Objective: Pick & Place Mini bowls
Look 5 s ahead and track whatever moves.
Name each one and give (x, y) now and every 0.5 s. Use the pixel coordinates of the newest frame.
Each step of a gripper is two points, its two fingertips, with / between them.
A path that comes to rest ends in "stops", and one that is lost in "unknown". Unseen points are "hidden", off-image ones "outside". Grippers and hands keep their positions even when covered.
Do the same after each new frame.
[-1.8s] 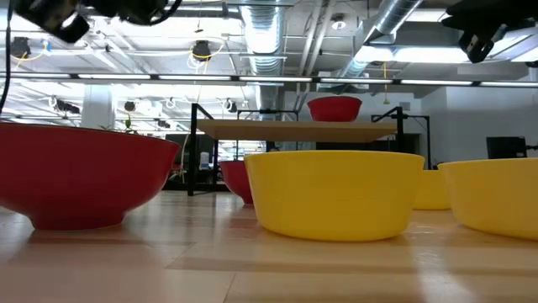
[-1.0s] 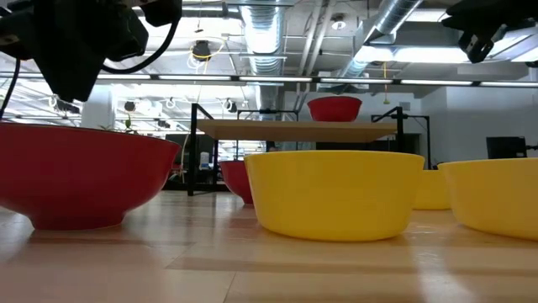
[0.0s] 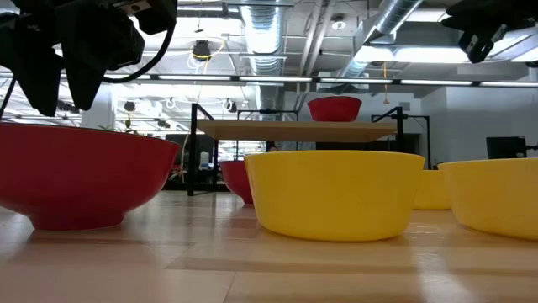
red bowl with patterned interior: (74, 175) (74, 175) (73, 175) (80, 165) (118, 120) (219, 45) (276, 13) (286, 6) (284, 11) (282, 16) (283, 16)
robot's left gripper: (45, 118)/(77, 109) (24, 153)/(54, 149) (20, 172)/(47, 170) (34, 163)/(36, 162) (68, 115)/(70, 114) (195, 52)/(196, 51) (256, 27)/(256, 26) (273, 13)/(274, 12) (266, 18)/(266, 18) stops
robot's right gripper: (446, 16)/(442, 24) (446, 16)/(442, 24) (446, 16)/(442, 24) (446, 16)/(442, 24) (446, 16)/(442, 24) (445, 16)/(442, 24) outside outside outside outside outside

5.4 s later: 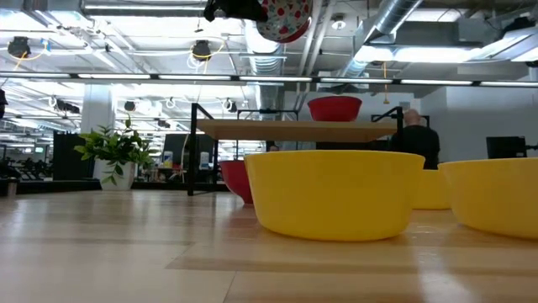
red bowl with patterned interior: (283, 15) (284, 14) (284, 14) (285, 14) (285, 14) (286, 13) (287, 11) (290, 10) (293, 12) (296, 13) (311, 44)
robot's left gripper: (265, 19)/(266, 18) (266, 17)/(266, 17) (266, 17)/(266, 17) (267, 15)/(268, 15) (268, 14)/(268, 14) (269, 13)/(269, 12) (270, 11)/(271, 11) (271, 9)/(272, 8) (272, 6)/(275, 3) (268, 2)/outside outside
robot's right gripper: outside outside outside outside outside outside outside (311, 1)/(313, 3) (314, 7)/(314, 7) (316, 11)/(316, 11) (325, 45)/(325, 45)

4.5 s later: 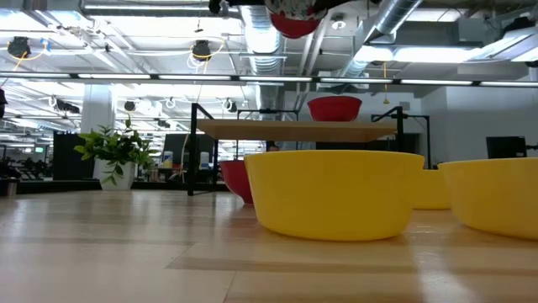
red bowl with patterned interior: (296, 13) (311, 44) (327, 69) (339, 73) (338, 73) (333, 86) (334, 97) (334, 99) stops
robot's left gripper: (268, 2)/outside outside outside (202, 10)/(204, 2) (204, 17)/(204, 8) (186, 9)/outside (187, 15)/(186, 5) stops
robot's right gripper: (316, 11)/(316, 11) (325, 45)/(325, 45) (342, 71)/(342, 71) (351, 76)/(351, 76) (350, 75)/(350, 75) (343, 90)/(343, 90) (344, 99)/(344, 99) stops

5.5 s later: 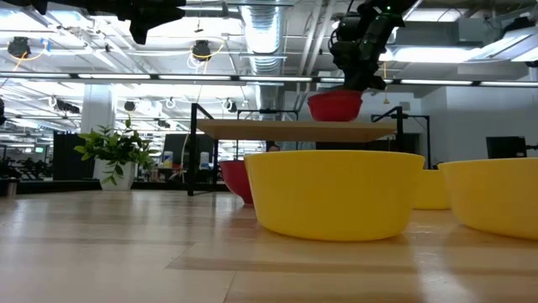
robot's left gripper: (187, 14)/(186, 4) (187, 14)/(186, 4) (191, 23)/(191, 11) (194, 15)/outside (218, 6)/outside (241, 79)/(249, 61) (244, 77)/(252, 59) (252, 32)/(260, 15) (226, 71)/(241, 58) (176, 109)/(195, 102) (174, 127)/(194, 122)
robot's right gripper: (344, 101)/(345, 102) (346, 95)/(349, 97) (364, 58)/(365, 60) (391, 42)/(392, 45) (416, 12)/(416, 17) outside/(431, 2) outside outside outside (451, 17)/(448, 23) (439, 40)/(437, 45)

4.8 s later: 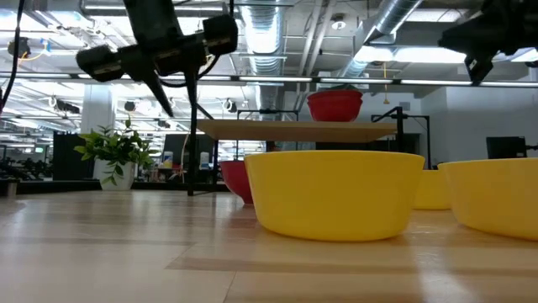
red bowl with patterned interior: (258, 181) (258, 181) (258, 181) (258, 181) (259, 181) (261, 181) (262, 181) (265, 181) (270, 180) (276, 178) (282, 173)
robot's left gripper: (172, 119)/(192, 114) (199, 133)/(217, 128) (207, 146)/(225, 141) (210, 161)/(228, 157) (220, 164)/(238, 159) (221, 165)/(238, 159) (212, 175)/(230, 170) (220, 173)/(232, 169) (228, 176)/(230, 175) (237, 173)/(238, 172) (246, 159)/(247, 159)

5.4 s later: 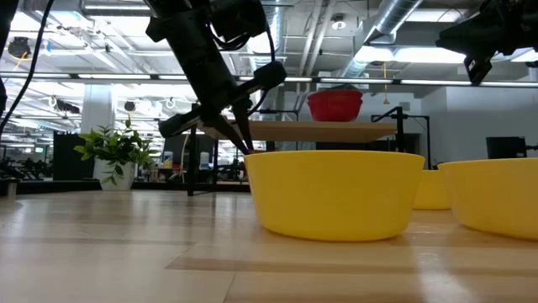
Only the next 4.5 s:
red bowl with patterned interior: (288, 170) (304, 155) (314, 125) (310, 91) (305, 76) (304, 72) (304, 72) (304, 72) (305, 78) (306, 80)
robot's left gripper: (250, 156)/(251, 156) (264, 145)/(265, 144) (277, 123)/(278, 122) (271, 75)/(271, 74) (268, 70)/(268, 69) (268, 66)/(268, 66) (268, 65)/(268, 65) stops
robot's right gripper: (439, 38)/(437, 43) (436, 49)/(433, 54) (412, 68)/(410, 74) (391, 56)/(388, 69) (365, 43)/(364, 56) (346, 47)/(348, 59) (340, 44)/(343, 57) (336, 49)/(340, 61) (332, 64)/(337, 75) (325, 70)/(330, 80)

